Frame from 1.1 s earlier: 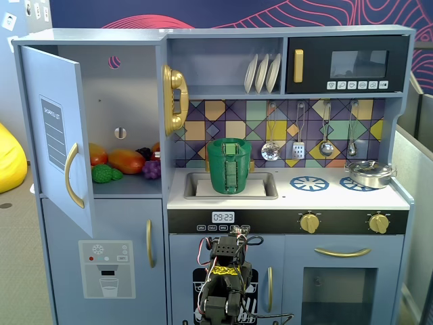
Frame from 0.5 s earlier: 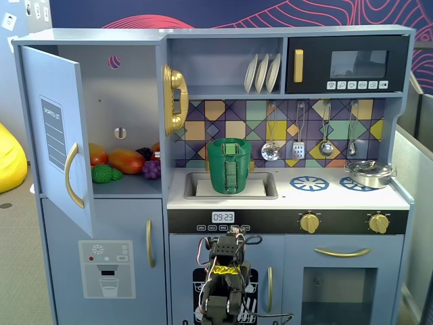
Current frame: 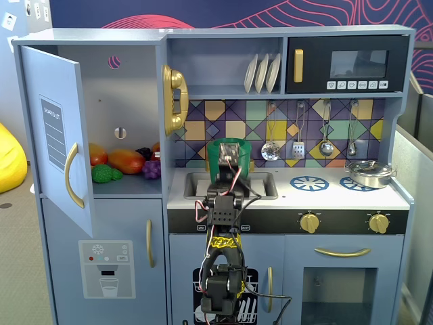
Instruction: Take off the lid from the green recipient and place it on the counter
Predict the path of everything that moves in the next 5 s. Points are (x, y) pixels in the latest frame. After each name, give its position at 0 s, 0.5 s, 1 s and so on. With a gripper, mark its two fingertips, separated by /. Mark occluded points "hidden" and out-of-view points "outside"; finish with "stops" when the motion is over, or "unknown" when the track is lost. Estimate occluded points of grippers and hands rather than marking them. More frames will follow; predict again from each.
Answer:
green plastic lid: (229, 146) (229, 146) (229, 146) (236, 140) (254, 124) (292, 139) (311, 174) (309, 187) stops
black robot gripper: (224, 171)/(238, 171) (223, 162)/(238, 162) (222, 153)/(237, 153) (228, 141)/(242, 142) (242, 126)/(256, 128) (278, 139)/(291, 142) (296, 171)/(310, 174) (279, 186)/(293, 189) (252, 191)/(265, 193) (230, 213)/(242, 214) (223, 242)/(232, 242)

